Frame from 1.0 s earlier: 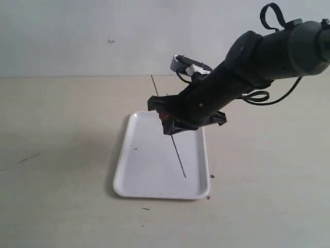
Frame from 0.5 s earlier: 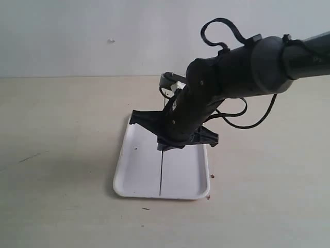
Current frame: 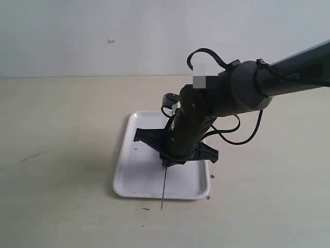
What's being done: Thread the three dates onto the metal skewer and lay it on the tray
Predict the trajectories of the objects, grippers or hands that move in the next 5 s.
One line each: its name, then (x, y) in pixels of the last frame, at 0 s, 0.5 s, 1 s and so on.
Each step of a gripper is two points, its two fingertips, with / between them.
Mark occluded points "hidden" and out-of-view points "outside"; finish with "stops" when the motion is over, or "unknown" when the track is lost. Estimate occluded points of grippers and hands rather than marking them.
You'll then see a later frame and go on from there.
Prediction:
metal skewer with three red dates: (167, 157) (170, 158) (182, 155) (183, 161) stops
robot's right gripper: (163, 164)/(164, 164) (159, 162)/(168, 165) (161, 159)/(182, 162) (164, 155)/(186, 156) (182, 76)/(182, 76) (210, 38)/(210, 38) (252, 25)/(253, 25) outside outside outside outside

